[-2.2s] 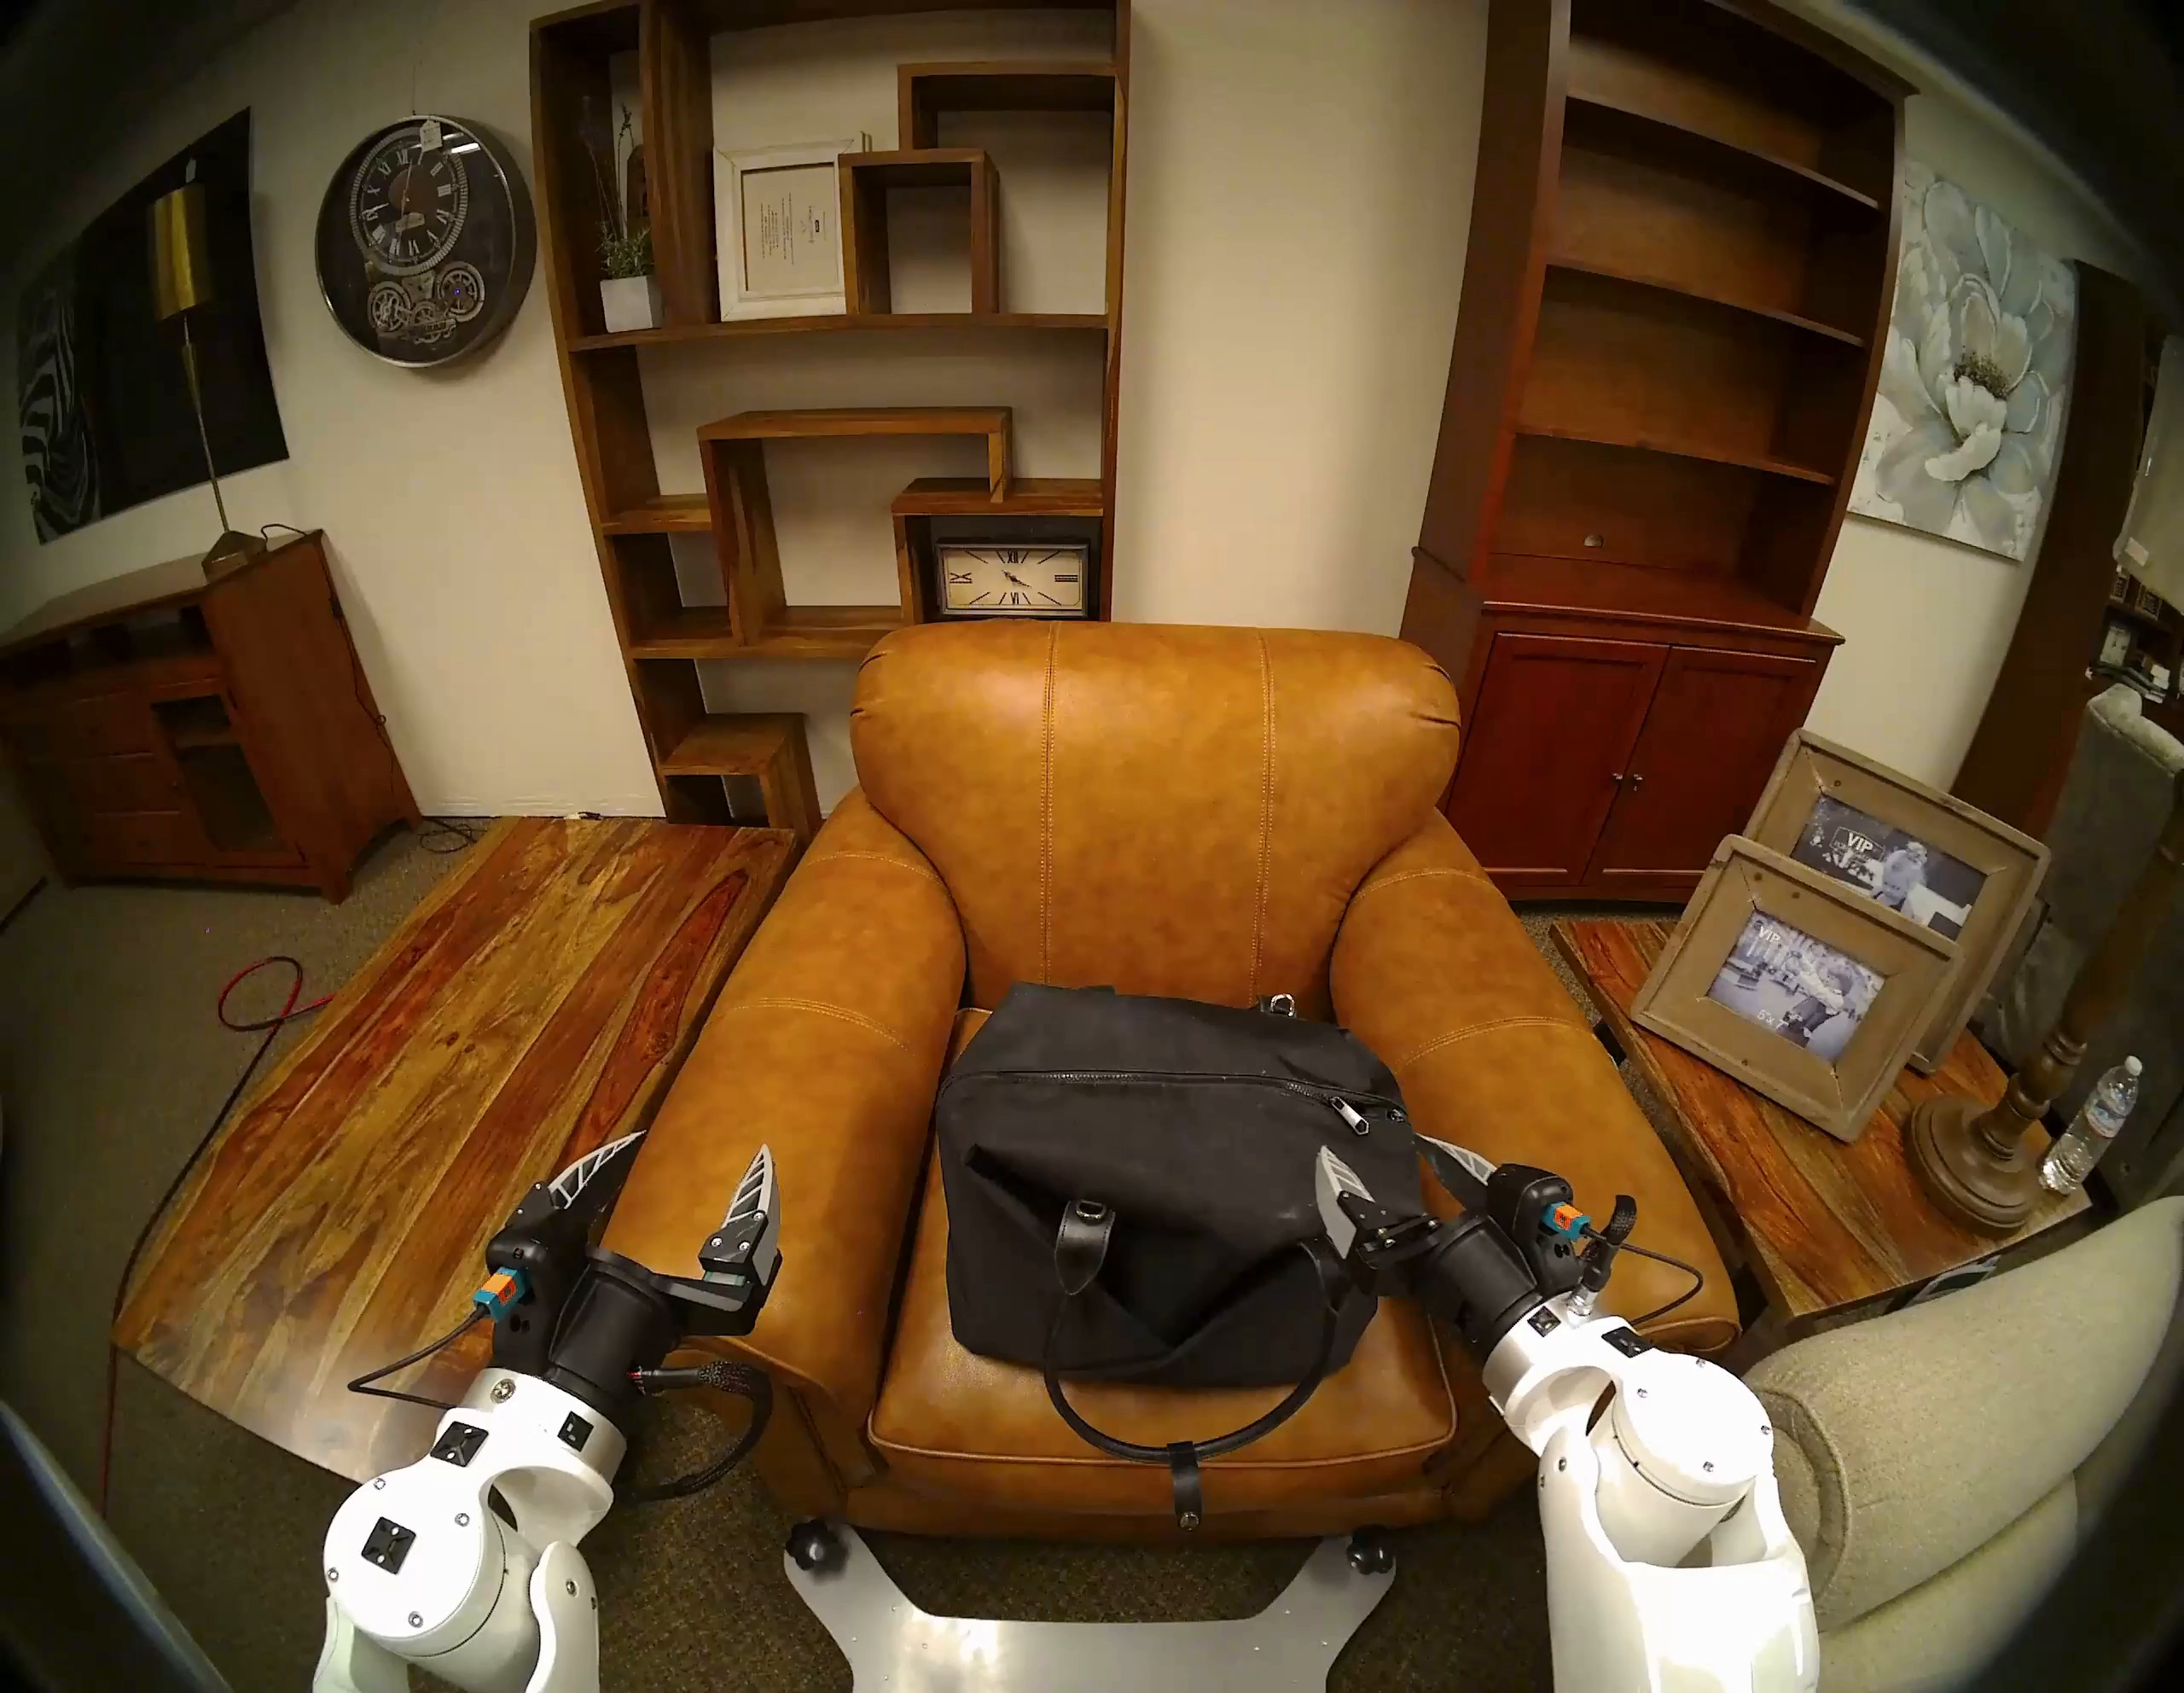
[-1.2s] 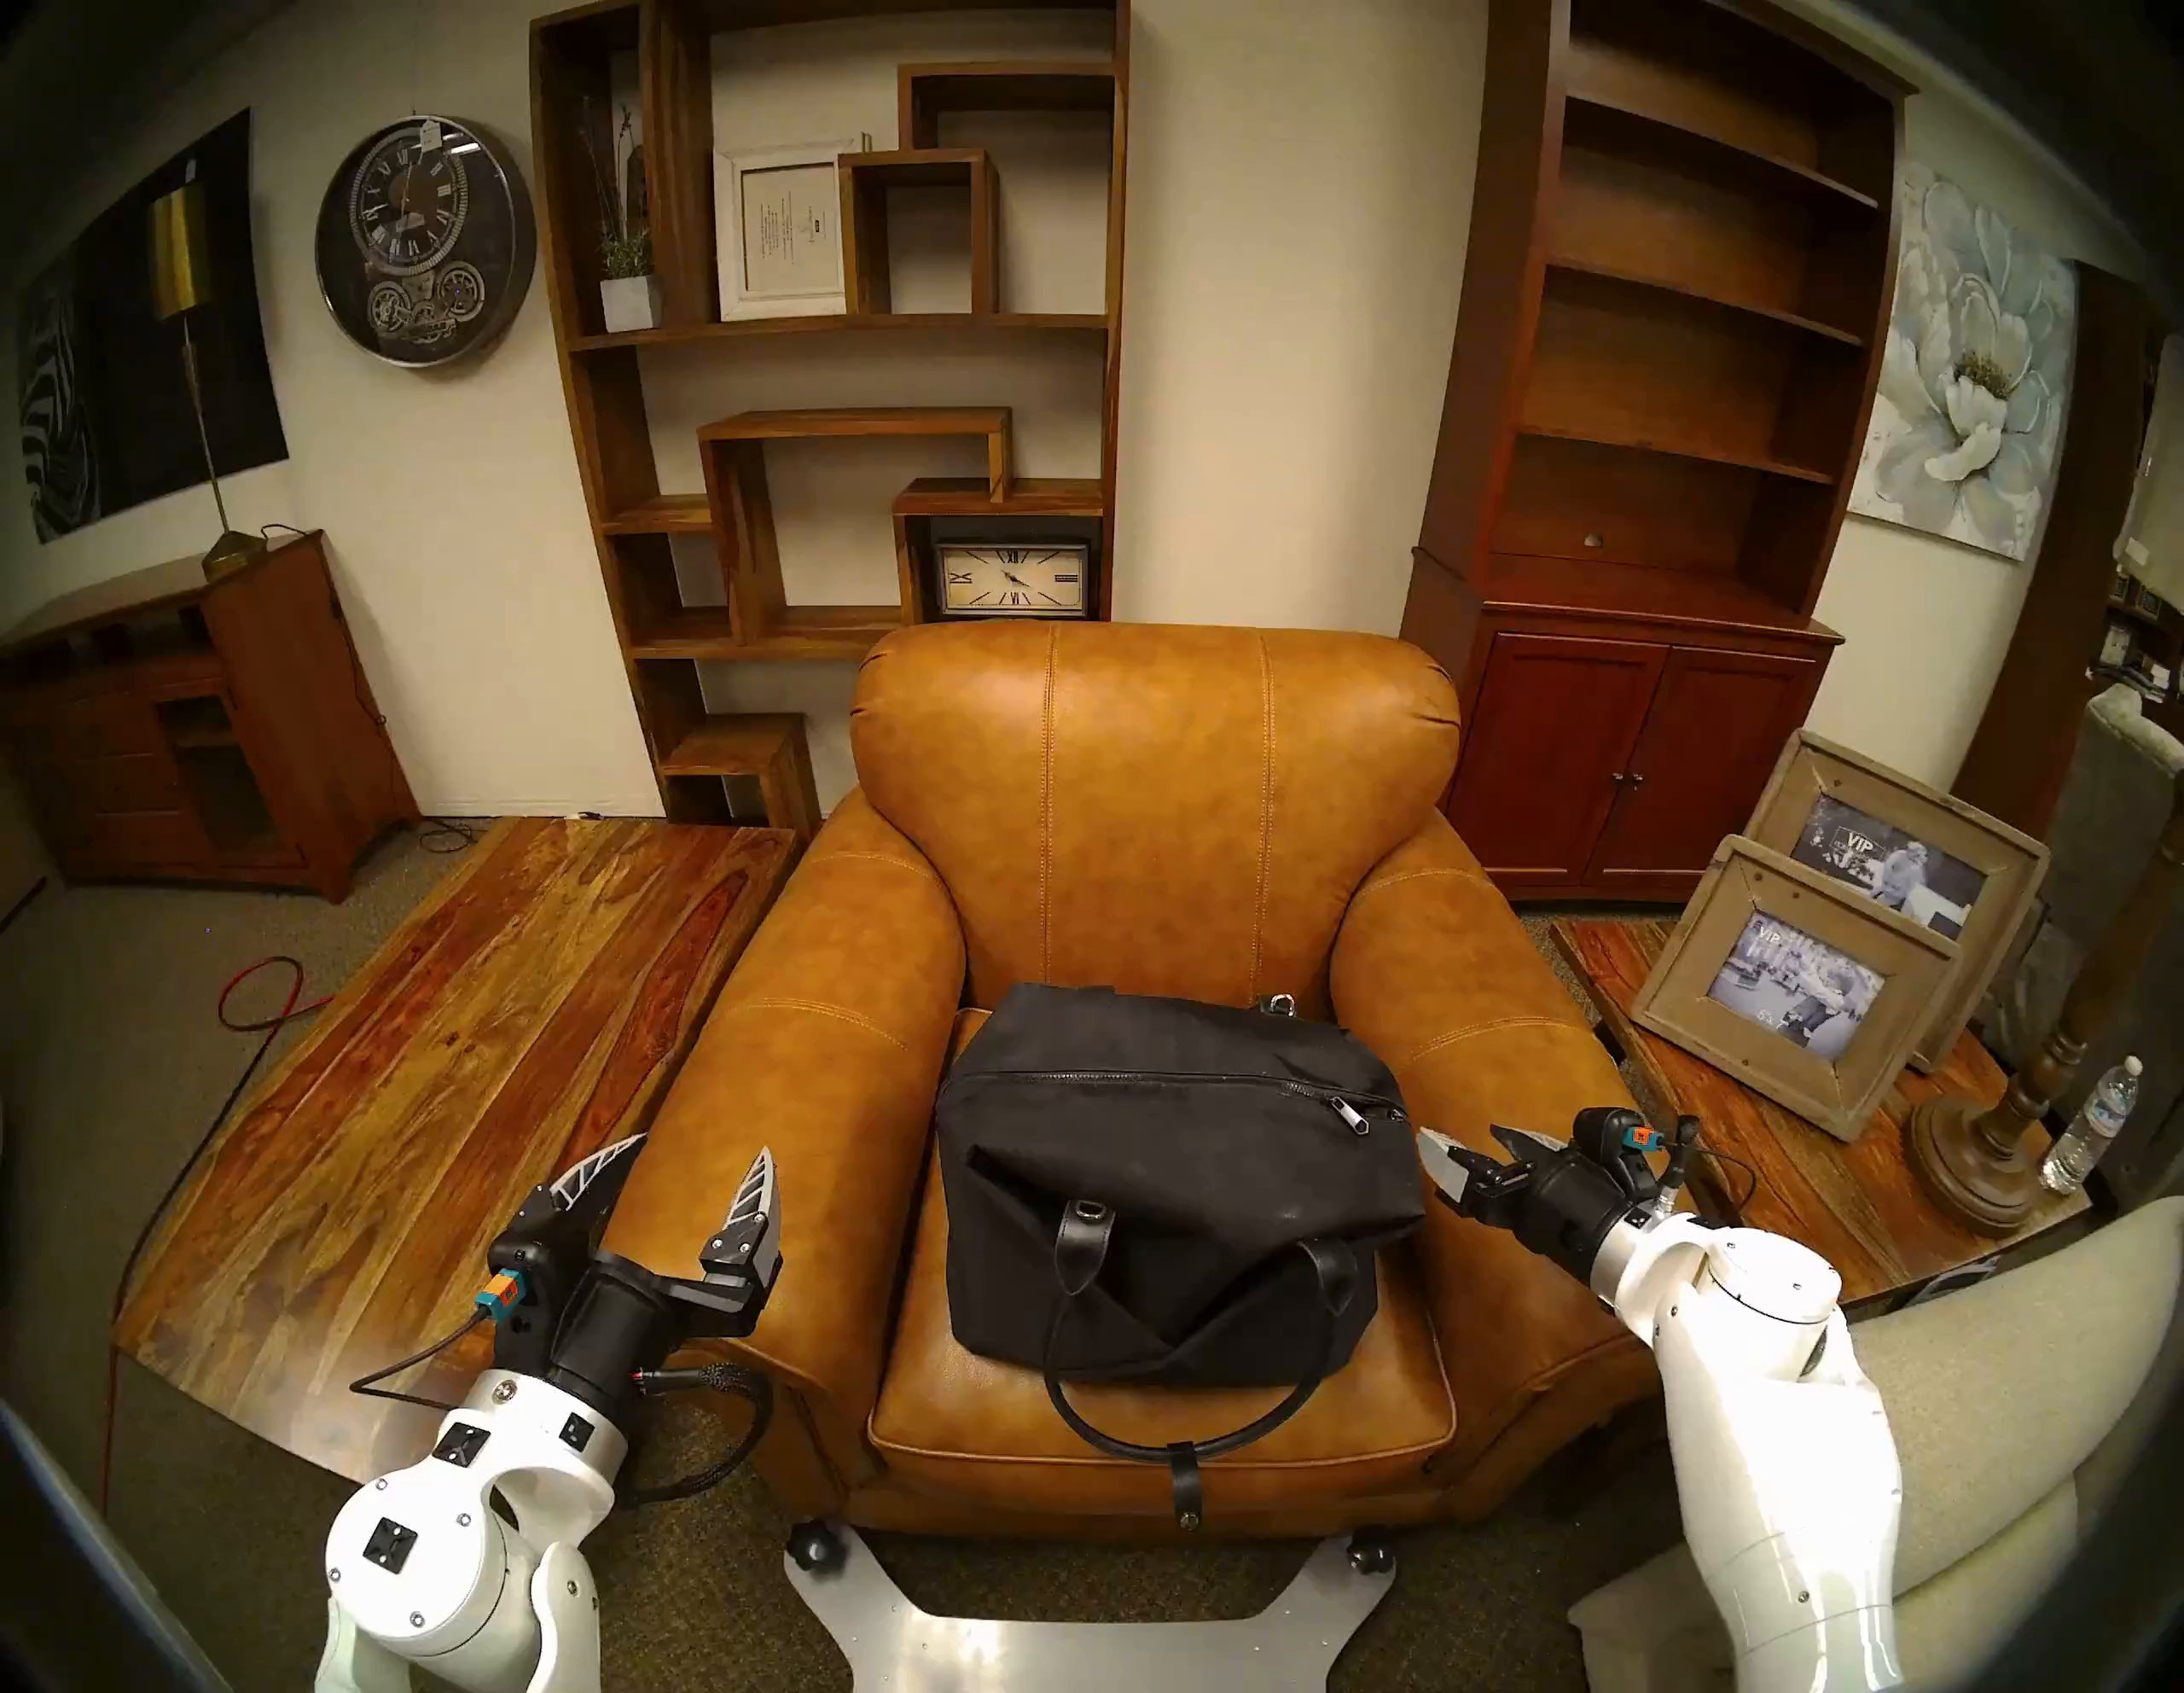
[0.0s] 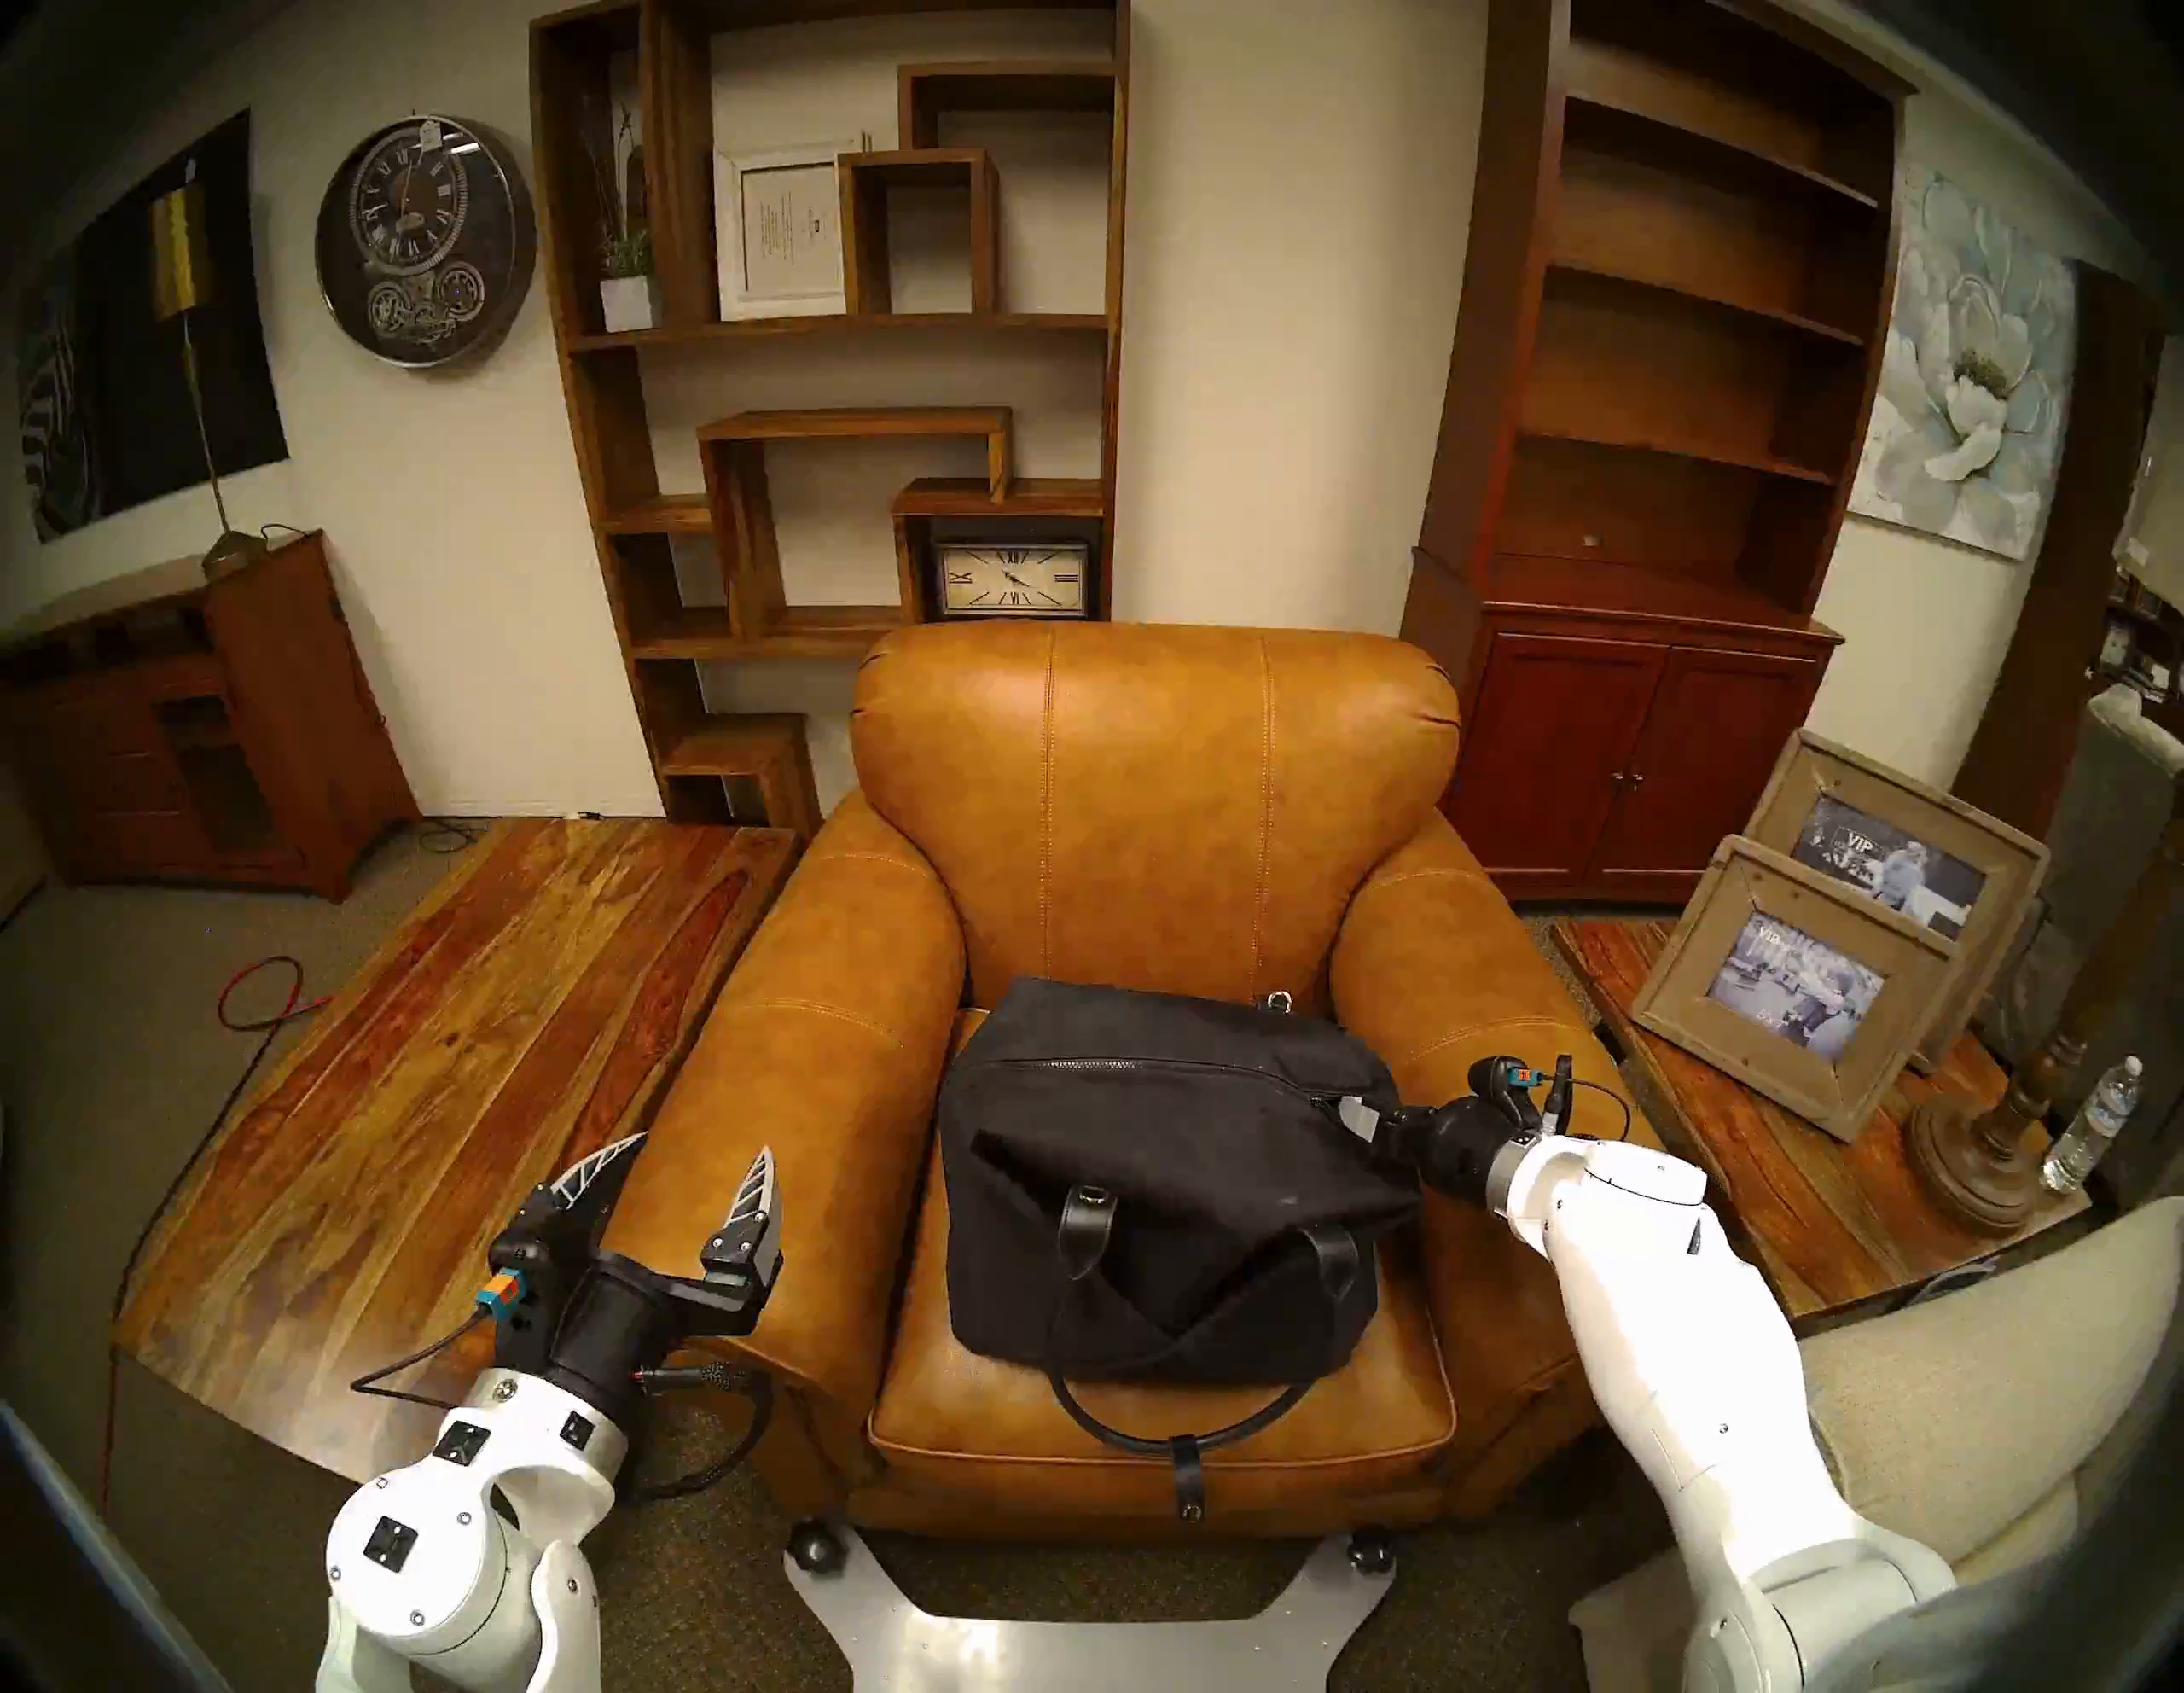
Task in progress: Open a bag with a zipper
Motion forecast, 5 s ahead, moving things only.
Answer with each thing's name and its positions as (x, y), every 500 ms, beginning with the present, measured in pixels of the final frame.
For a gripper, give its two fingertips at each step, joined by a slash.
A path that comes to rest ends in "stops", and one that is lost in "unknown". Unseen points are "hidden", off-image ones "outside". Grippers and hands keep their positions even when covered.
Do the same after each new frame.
robot's right gripper: (1397, 1109)/(1333, 1101) (1384, 1104)/(1320, 1103) (1376, 1096)/(1340, 1097) (1393, 1106)/(1366, 1104) (1429, 1123)/(1400, 1117) (1462, 1124)/(1404, 1111) (1481, 1126)/(1423, 1111) (1437, 1143)/(1376, 1135) (1461, 1142)/(1398, 1133) stops

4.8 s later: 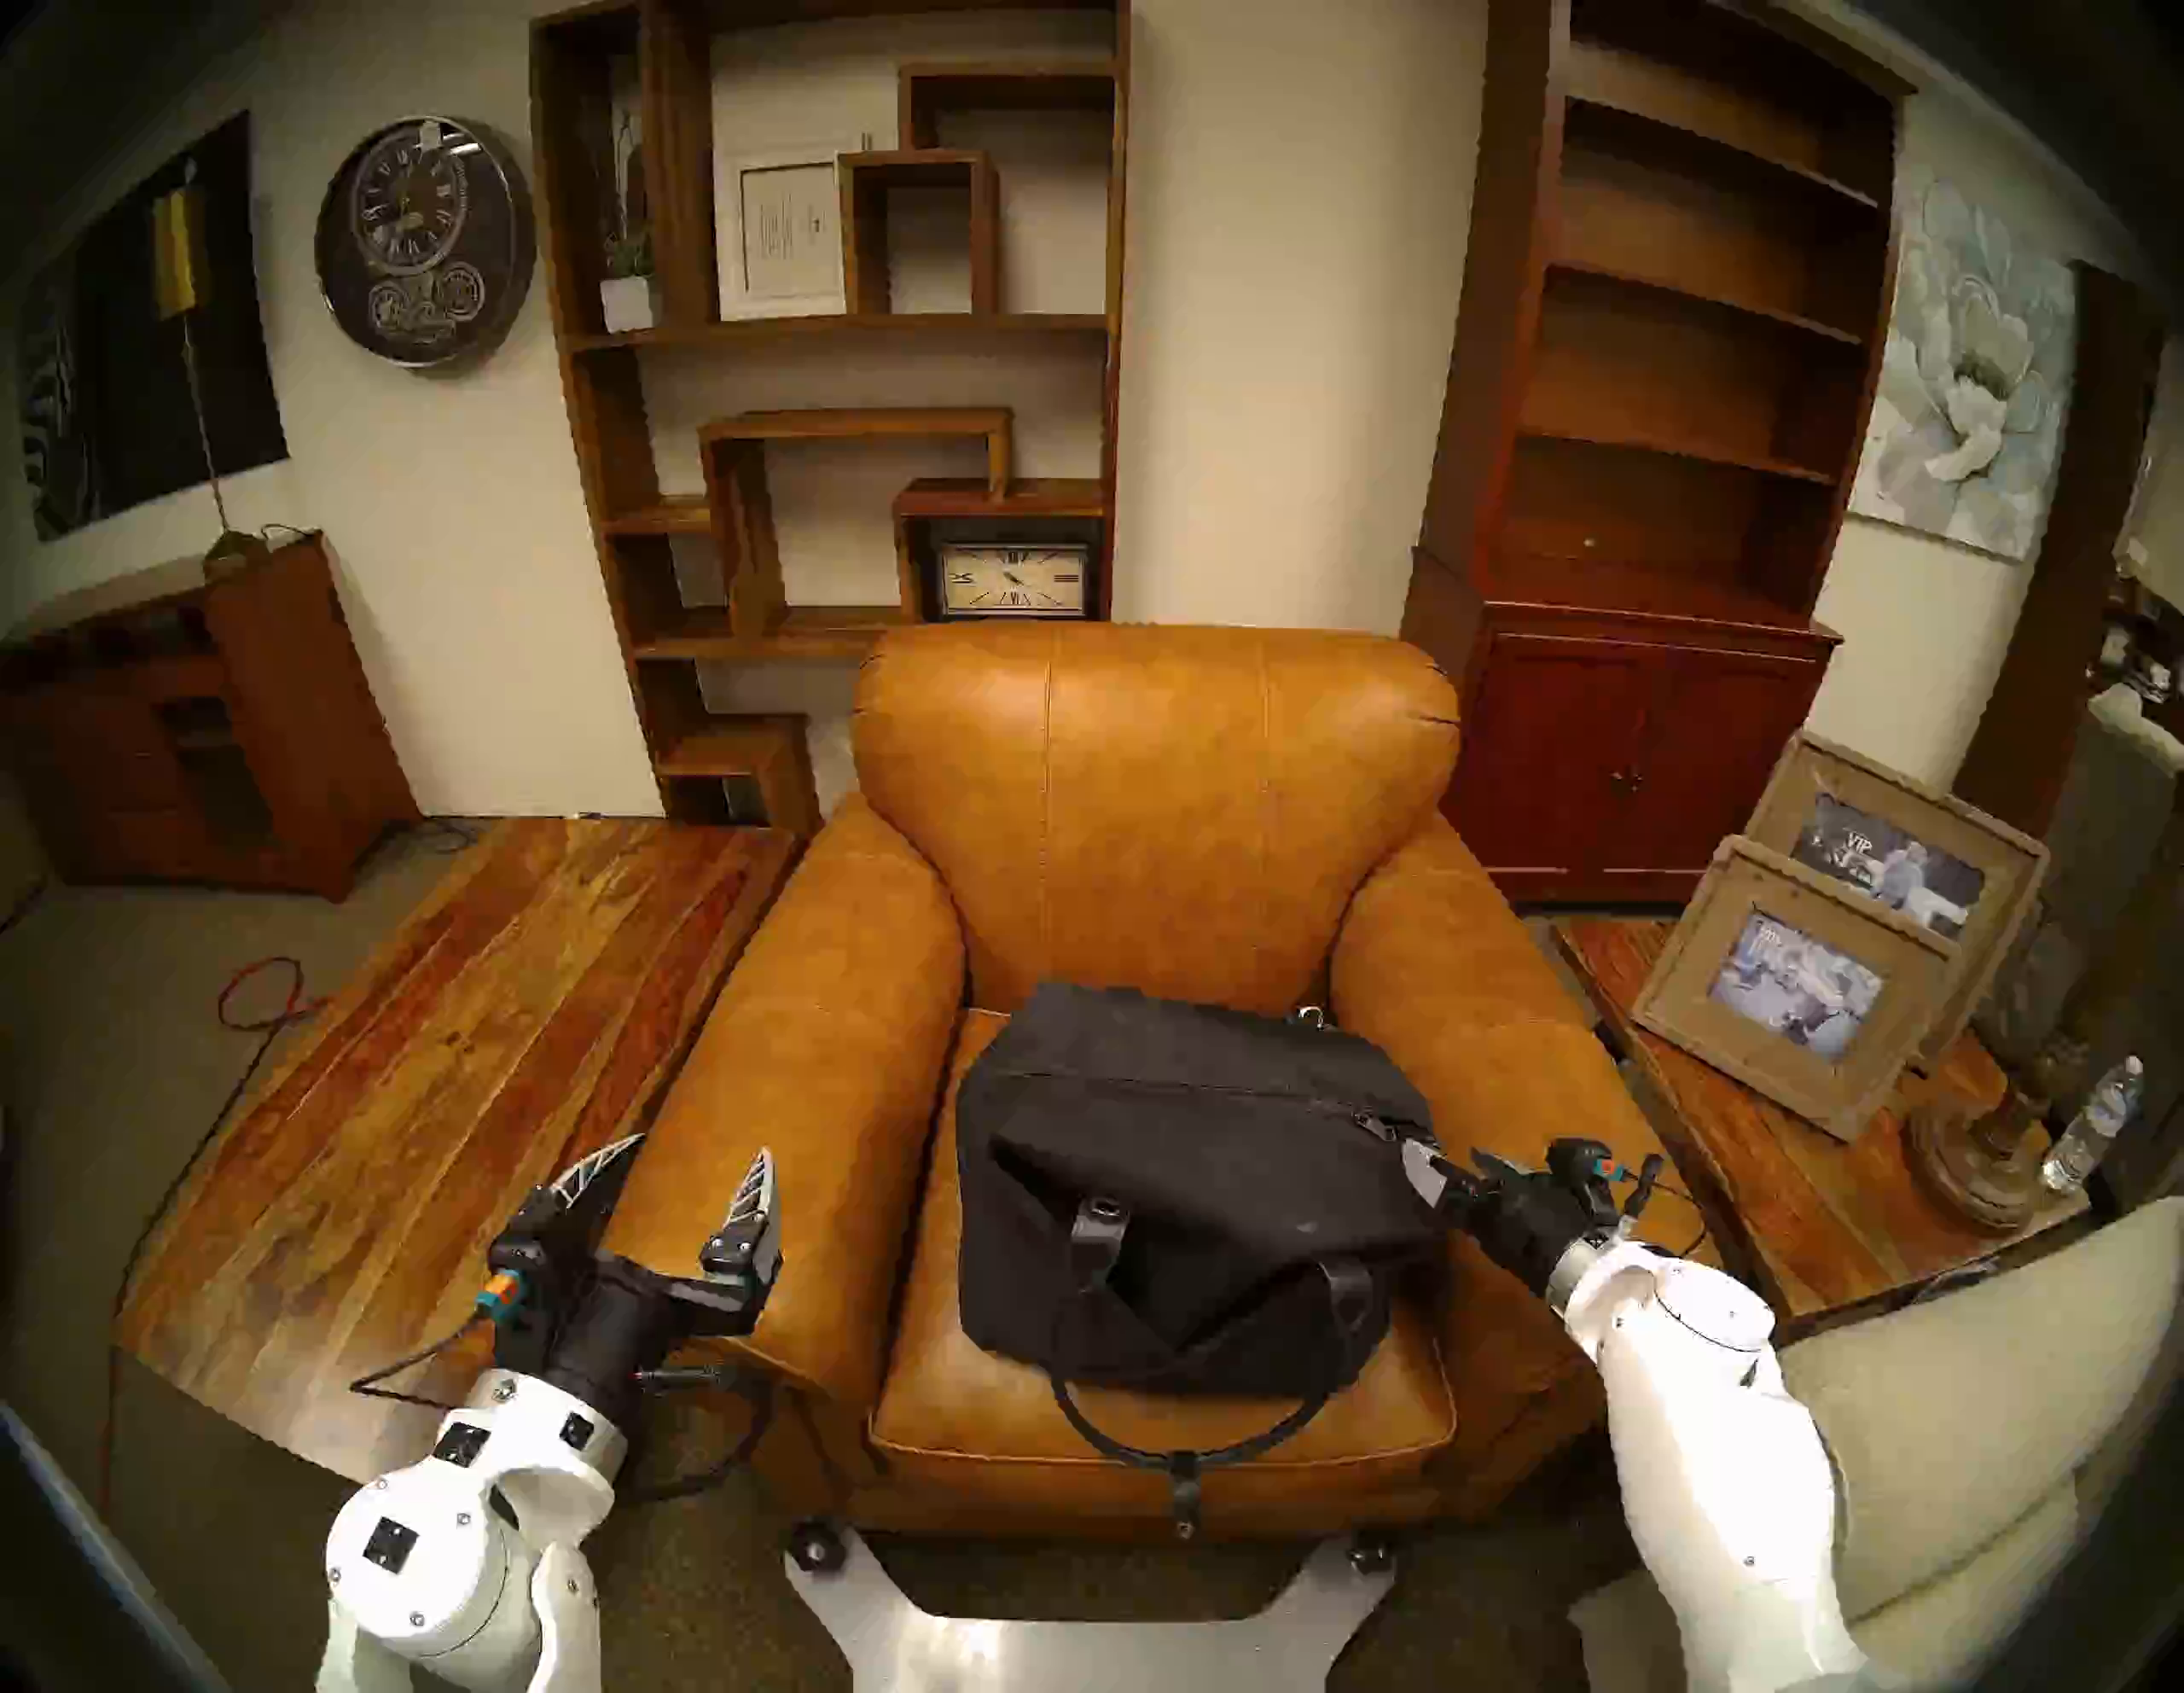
robot's right gripper: (1469, 1149)/(1403, 1141) (1469, 1141)/(1400, 1138) (1488, 1138)/(1459, 1136) (1487, 1128)/(1425, 1121) (1441, 1117)/(1378, 1110) (1433, 1133)/(1370, 1127) (1445, 1148)/(1380, 1144) (1456, 1142)/(1390, 1138) (1473, 1144)/(1405, 1141) (1490, 1145)/(1425, 1140) (1497, 1143)/(1433, 1137)

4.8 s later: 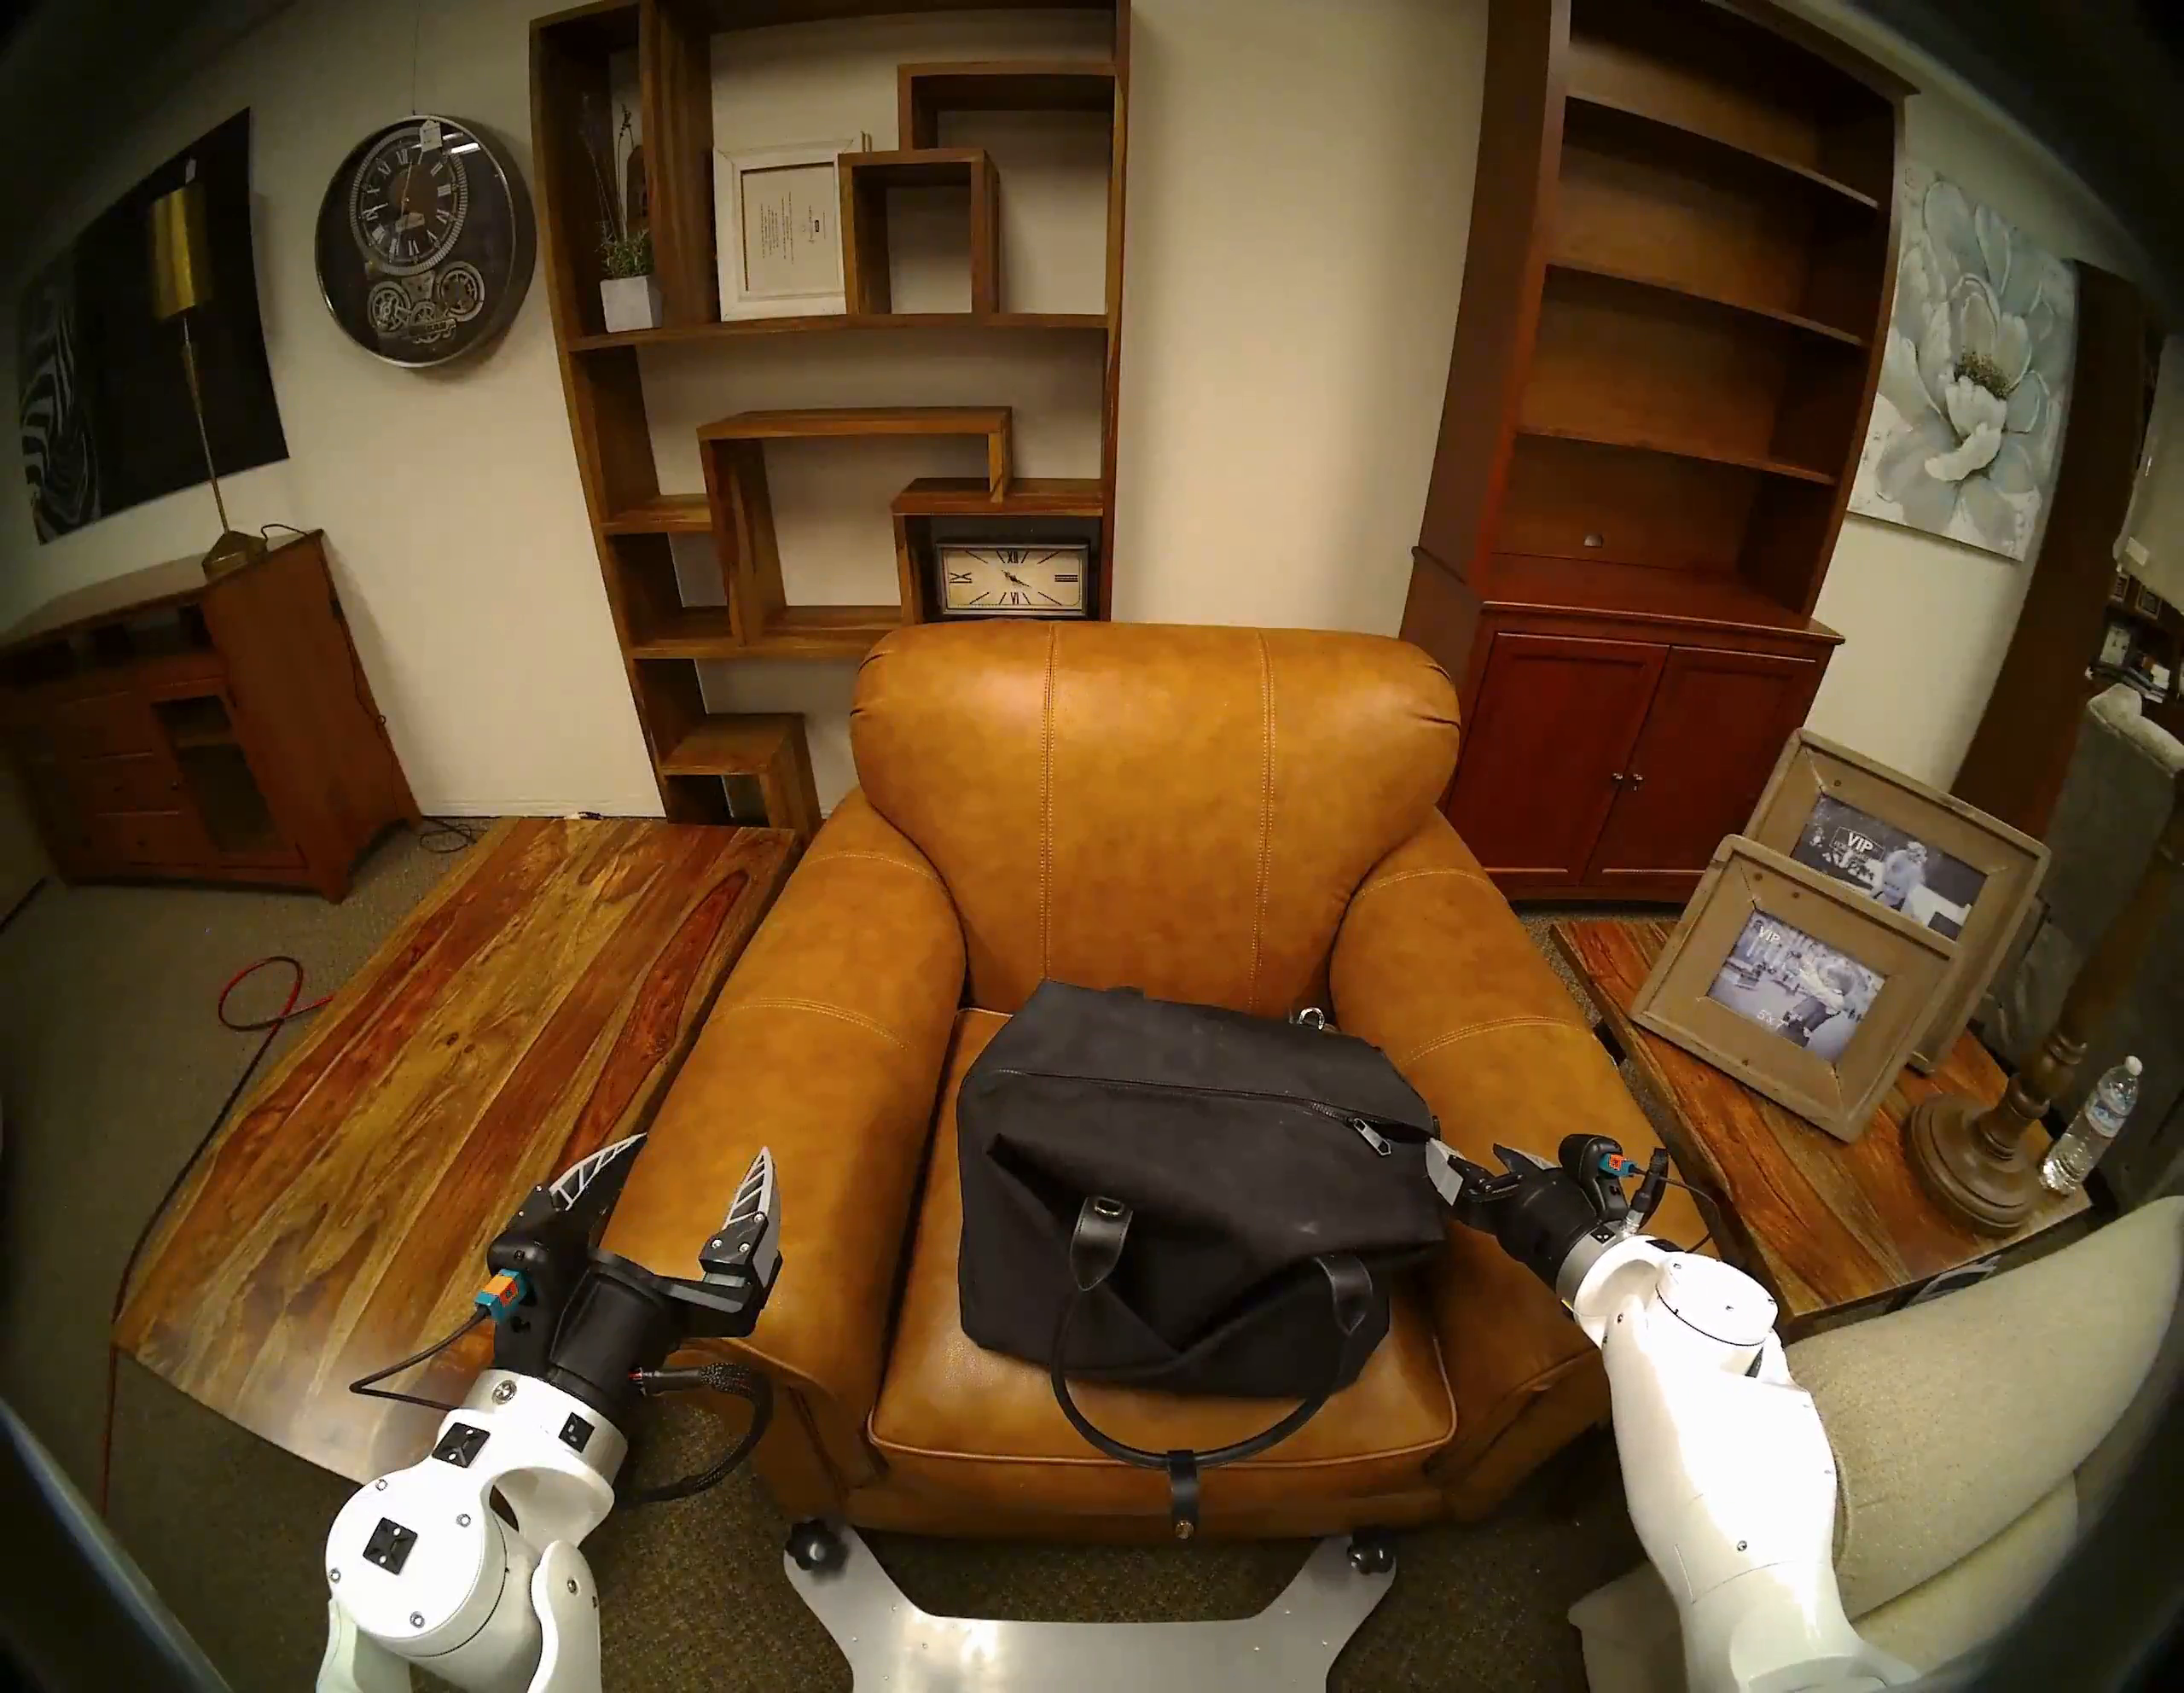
robot's right gripper: (1493, 1145)/(1429, 1140) (1464, 1153)/(1437, 1150) (1494, 1144)/(1447, 1137) (1504, 1158)/(1433, 1184) (1537, 1161)/(1479, 1211) (1488, 1175)/(1441, 1235) (1477, 1139)/(1437, 1207) (1467, 1127)/(1428, 1197) (1455, 1138)/(1436, 1172) (1454, 1153)/(1442, 1176) (1442, 1166)/(1440, 1169)

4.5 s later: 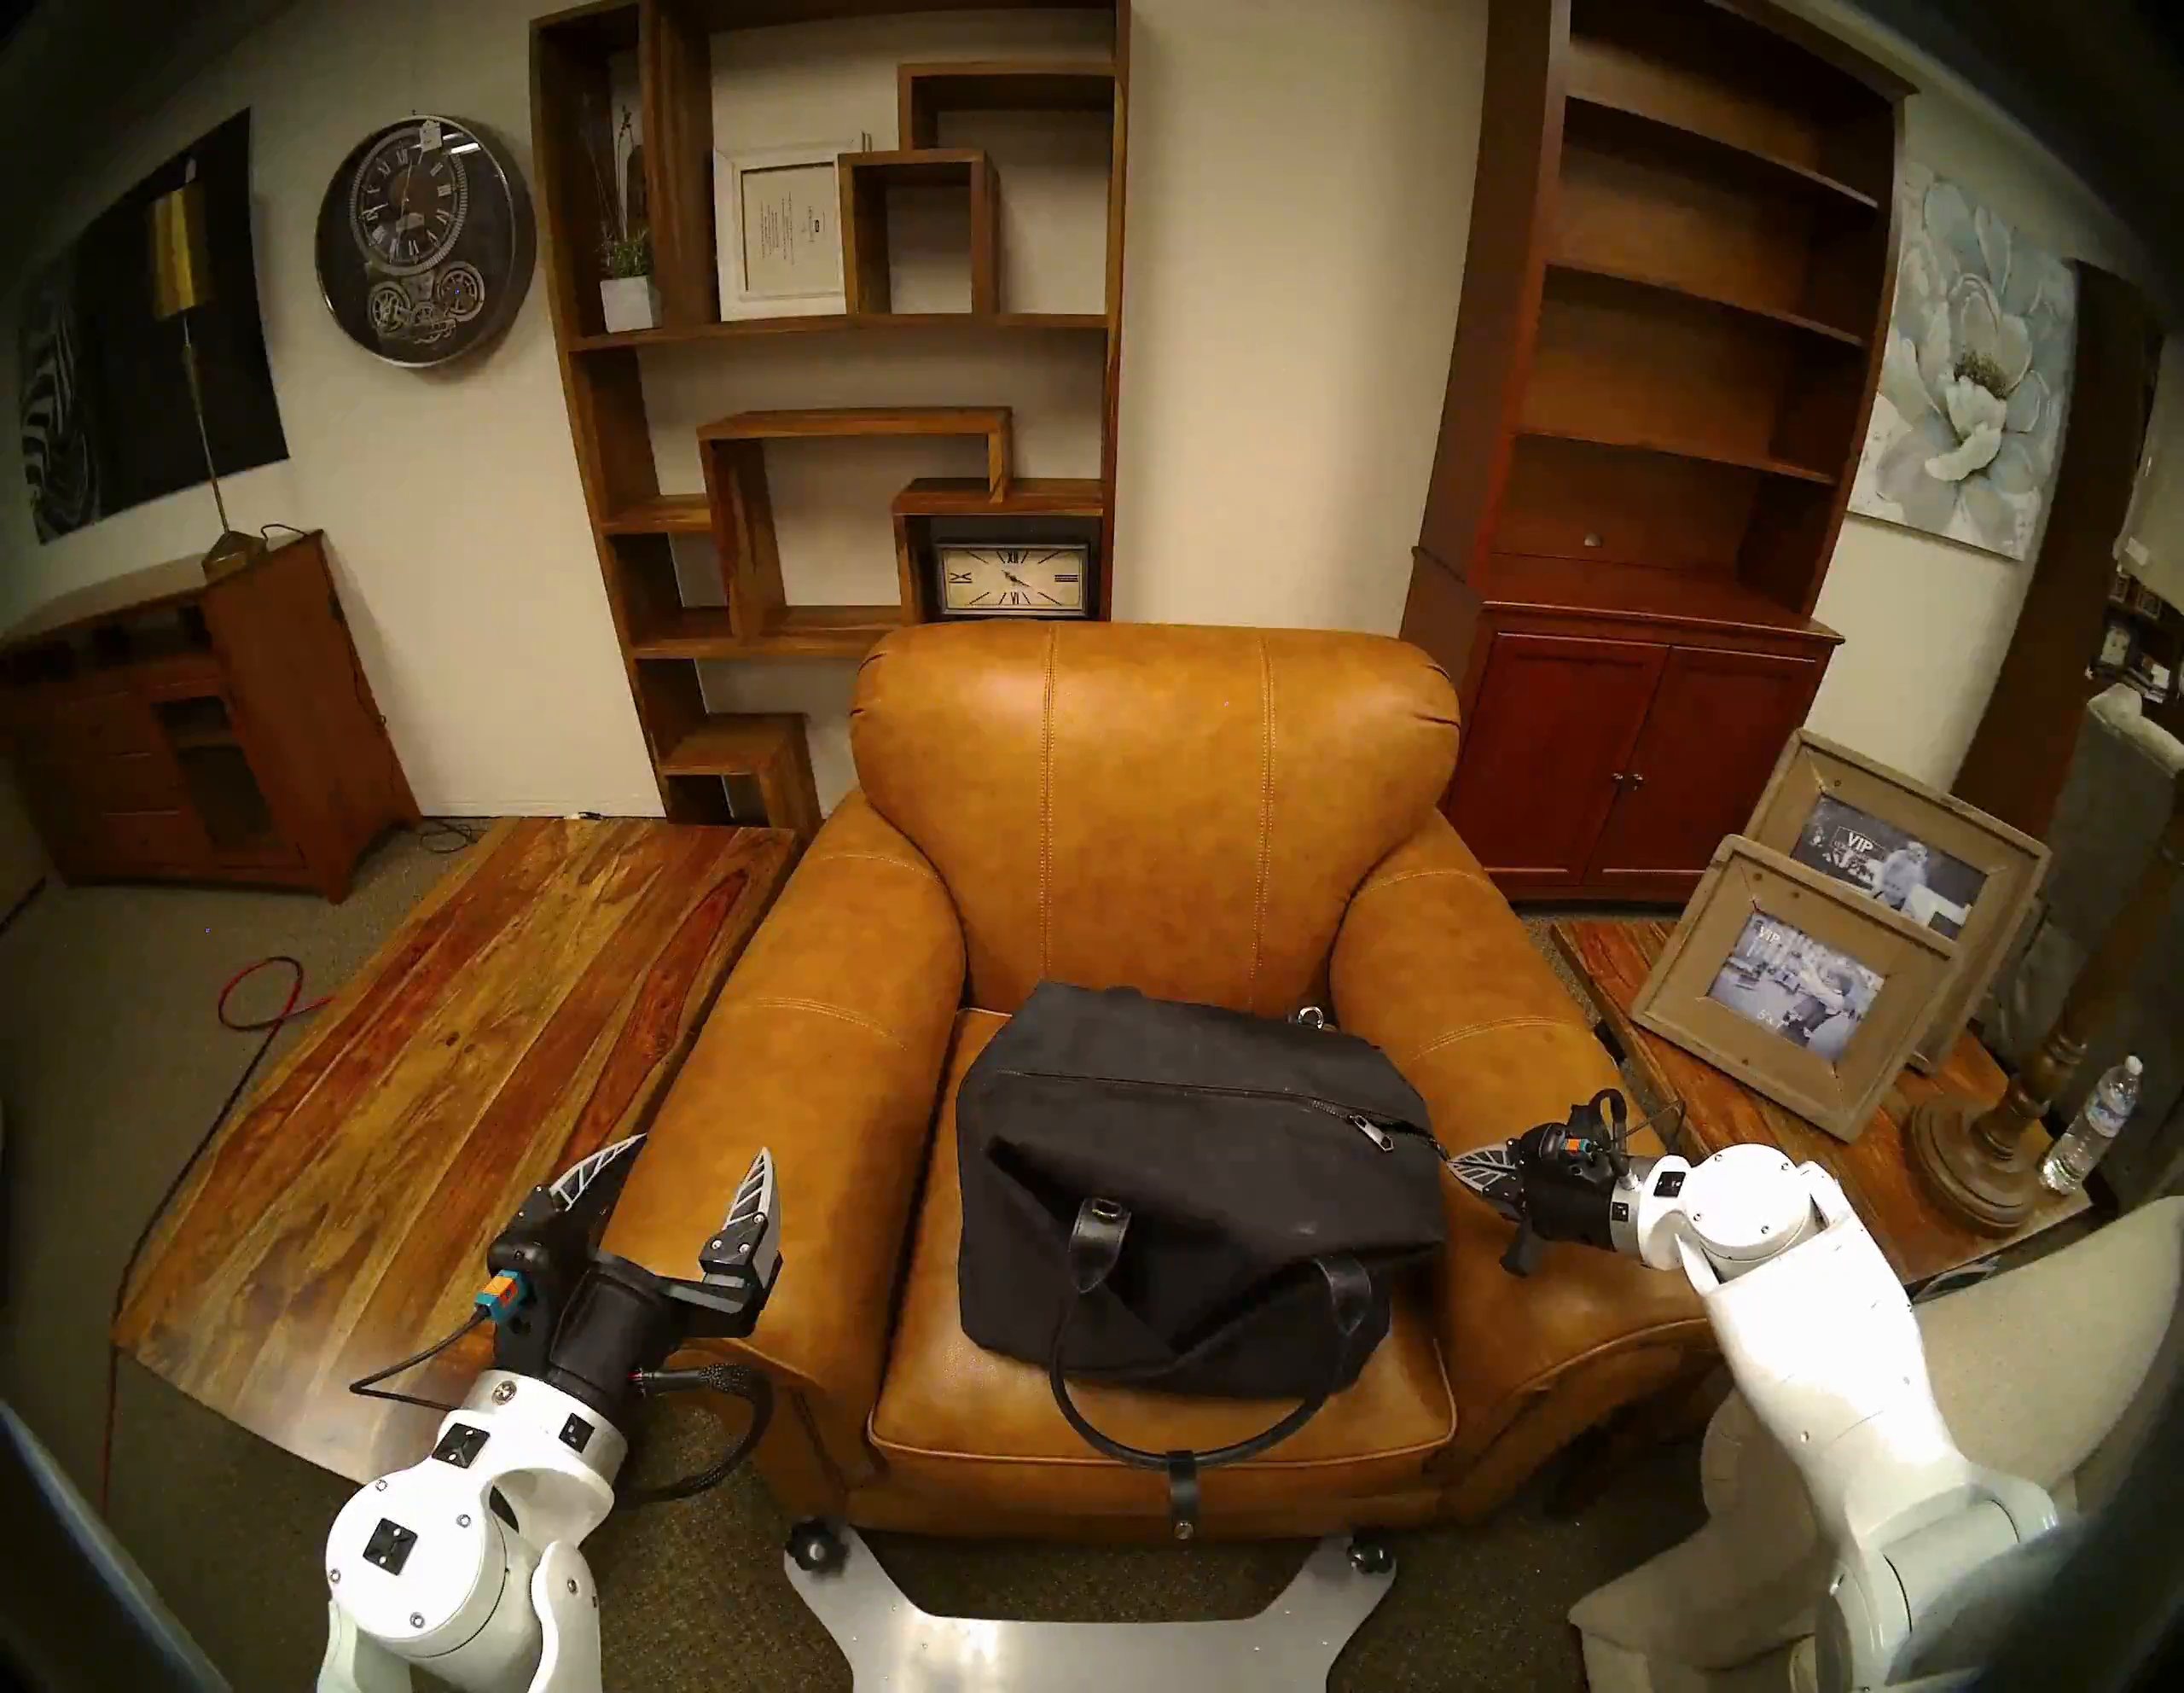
robot's right gripper: (1454, 1153)/(1442, 1176) (1442, 1166)/(1440, 1169) (1432, 1193)/(1431, 1196) (1466, 1123)/(1427, 1195) (1450, 1129)/(1414, 1201) (1435, 1131)/(1412, 1183) (1427, 1145)/(1422, 1157) (1425, 1163)/(1423, 1165) (1423, 1164)/(1421, 1167) (1410, 1189)/(1409, 1192) (1487, 1062)/(1434, 1126)

